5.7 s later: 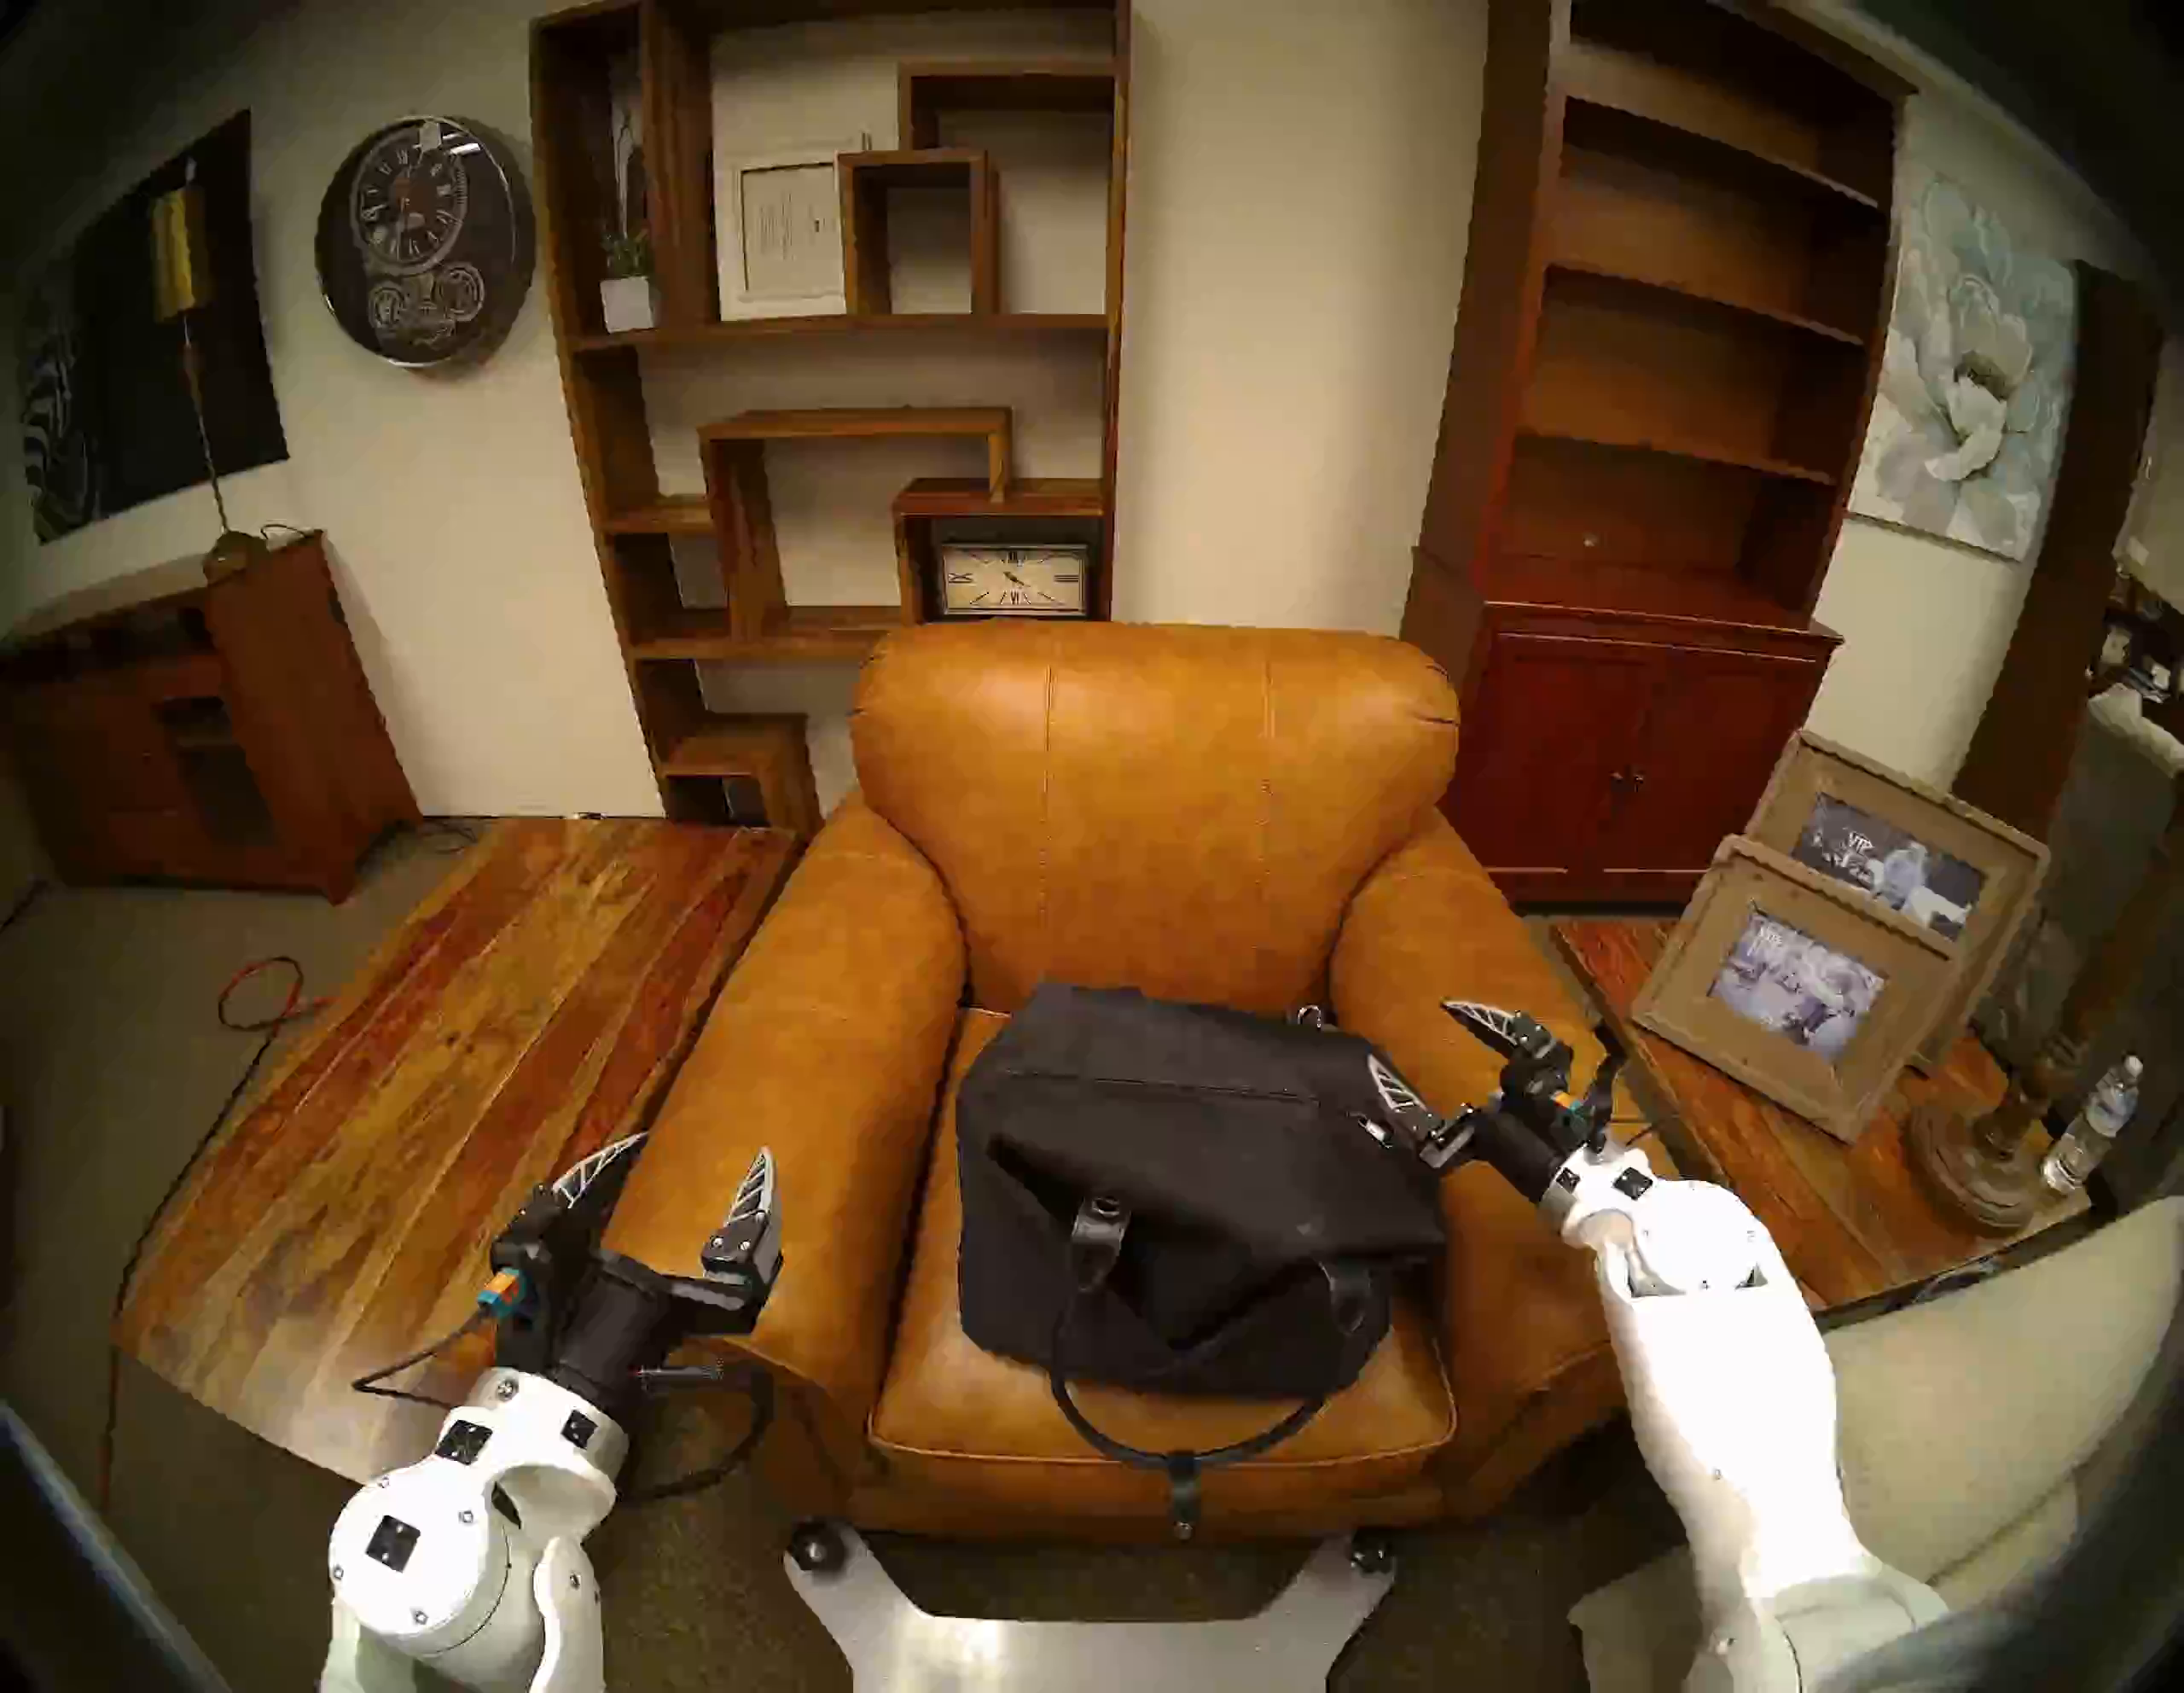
robot's right gripper: (1430, 1008)/(1361, 1061) (1391, 1079)/(1319, 1121) (1420, 1143)/(1347, 1172) (1463, 1173)/(1384, 1178) (1437, 1183)/(1360, 1188) (1424, 1140)/(1347, 1148) (1398, 1148)/(1324, 1156) (1375, 1136)/(1318, 1142) (1353, 1145)/(1335, 1147) (1331, 1129)/(1329, 1130) (1308, 1122)/(1305, 1122)

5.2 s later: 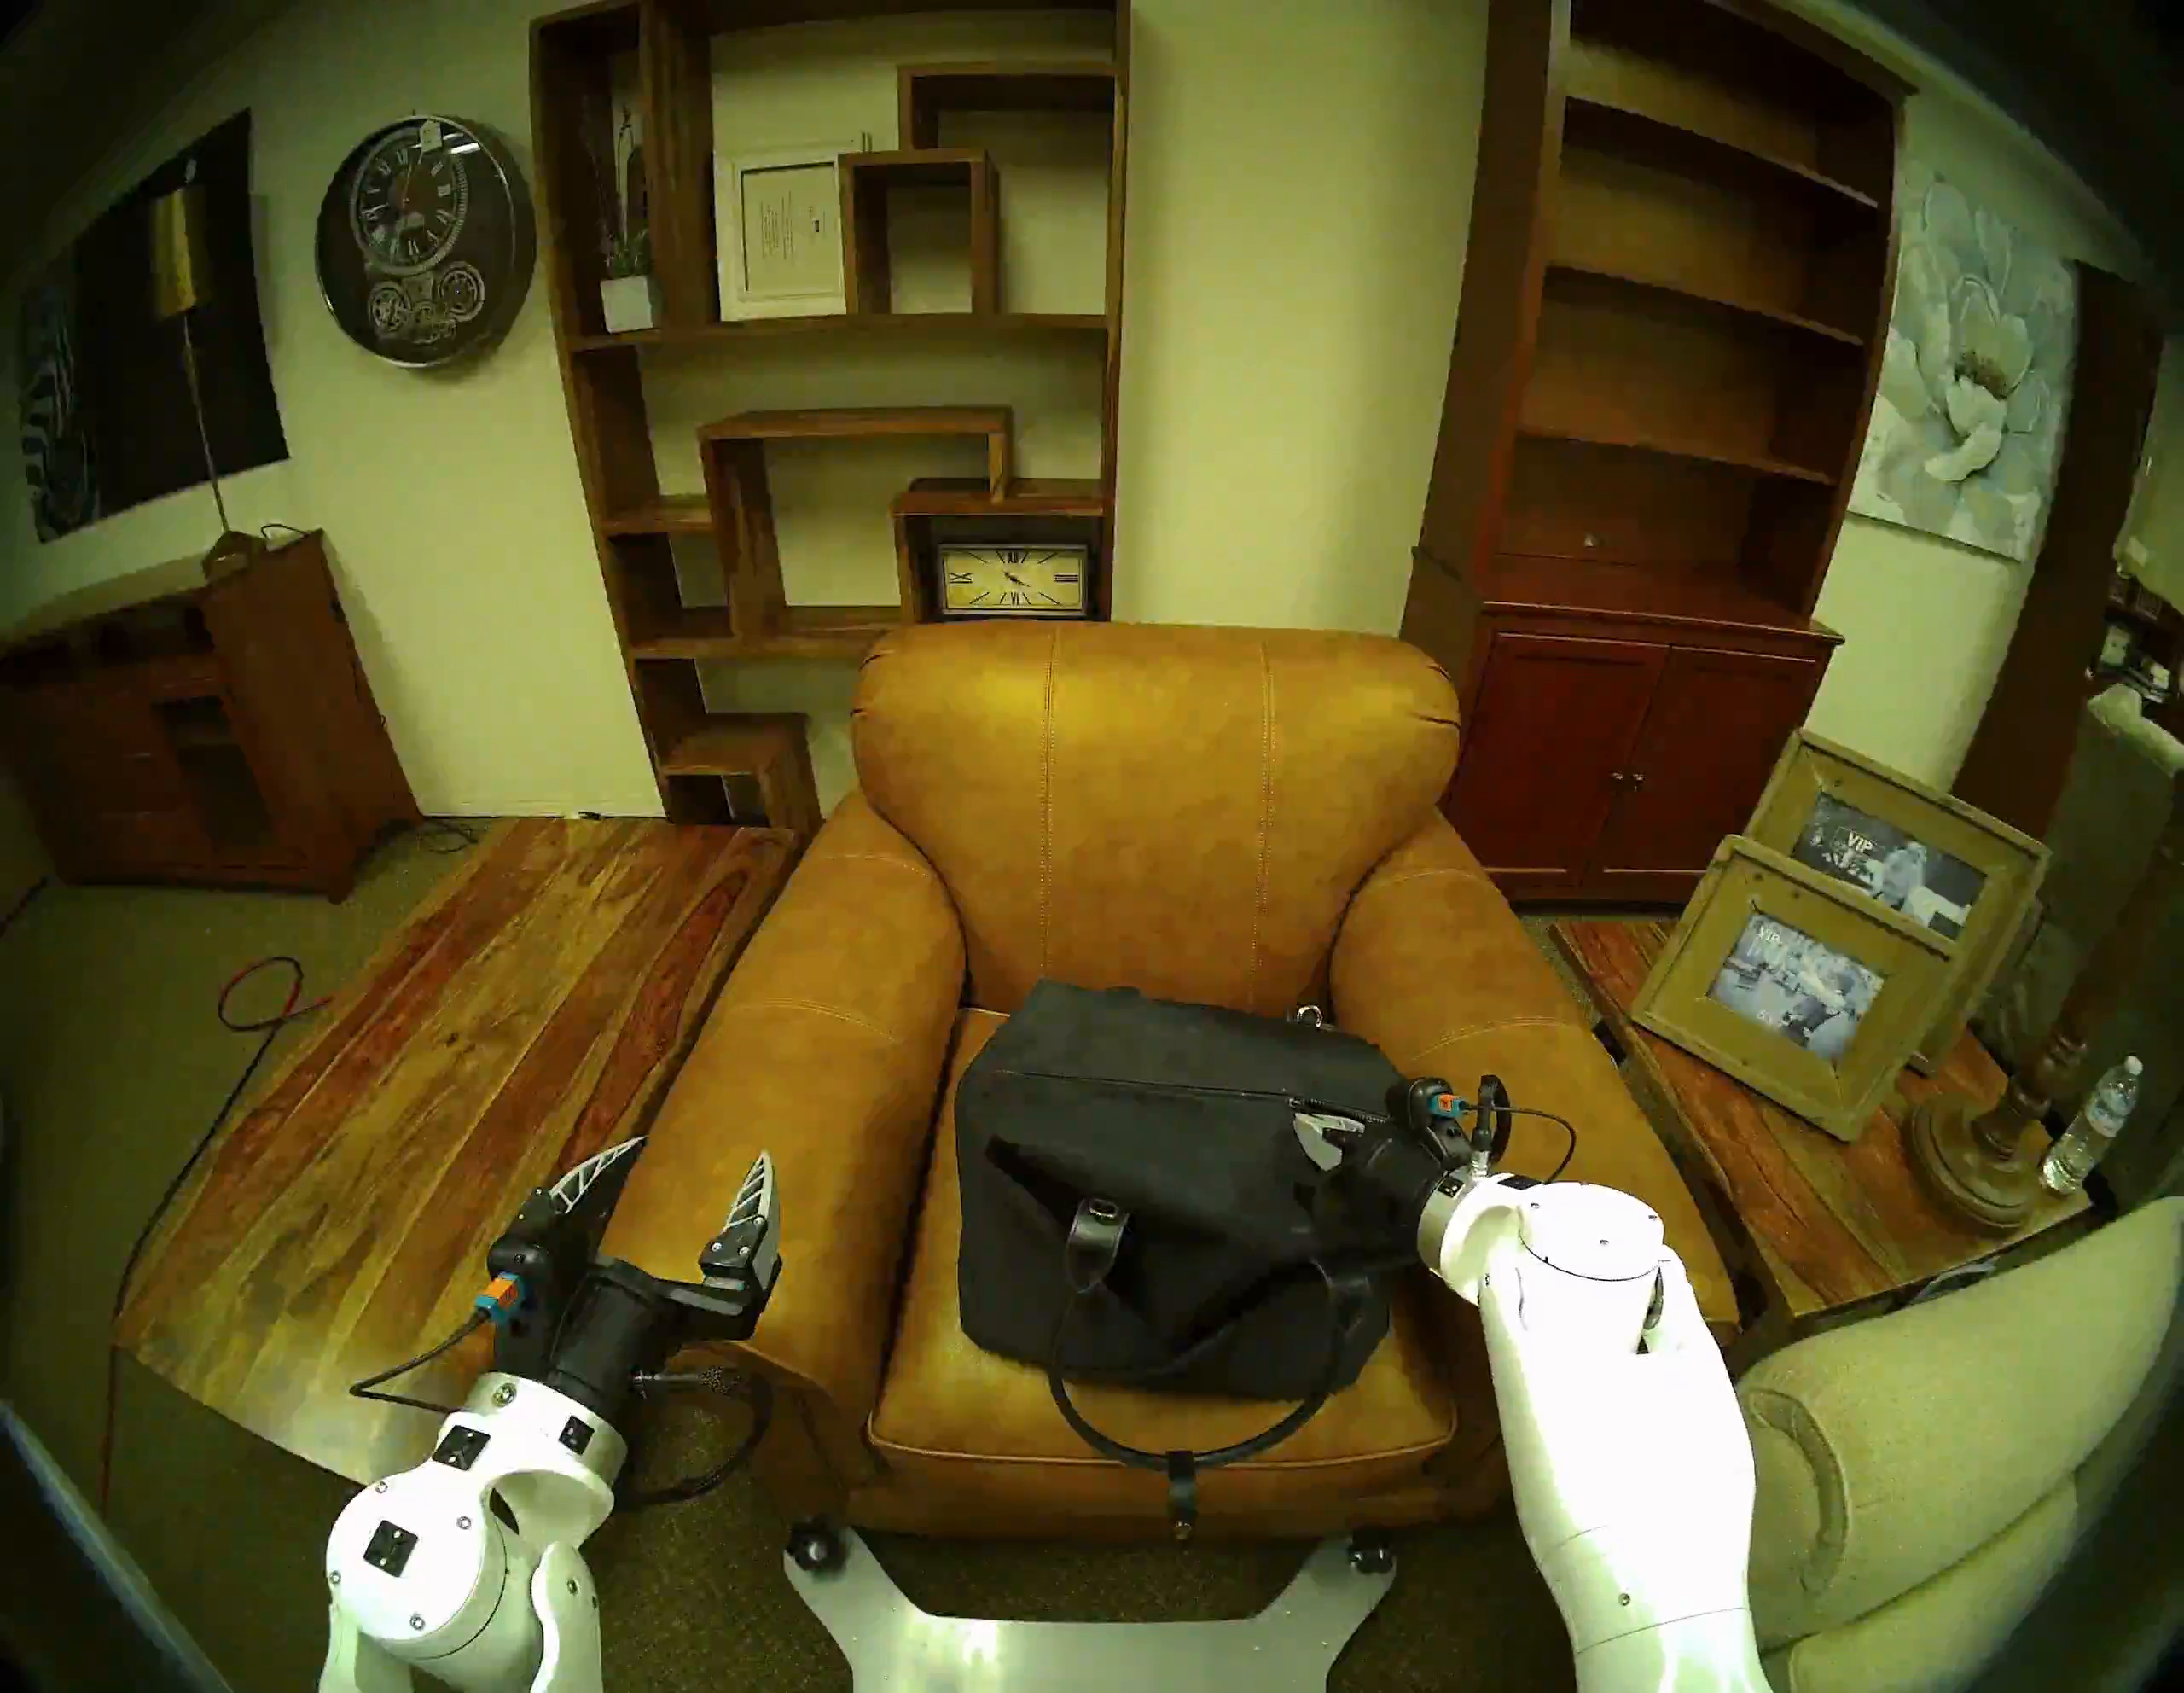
black zippered duffel bag: (1191, 1191) (1187, 1196) (1187, 1202) (1187, 1202) (1187, 1198) (1186, 1198) (1179, 1198) (1172, 1198) (1165, 1195) (1148, 1195) (1136, 1195)
robot's left gripper: (646, 1141)/(764, 1151) (646, 1141)/(764, 1151) (661, 1149)/(773, 1168) (674, 1197)/(775, 1227) (676, 1243)/(766, 1289) (674, 1256)/(762, 1310) stops
robot's right gripper: (1296, 1115)/(1293, 1116) (1223, 1136)/(1220, 1137) (1156, 1142)/(1153, 1143) (1098, 1119)/(1094, 1120) (1037, 1102)/(1033, 1103) (992, 1099)/(989, 1099) (955, 1089)/(952, 1090) (926, 1105)/(923, 1107) (914, 1106)/(912, 1108) (897, 1101)/(894, 1103) (866, 1128)/(863, 1130)

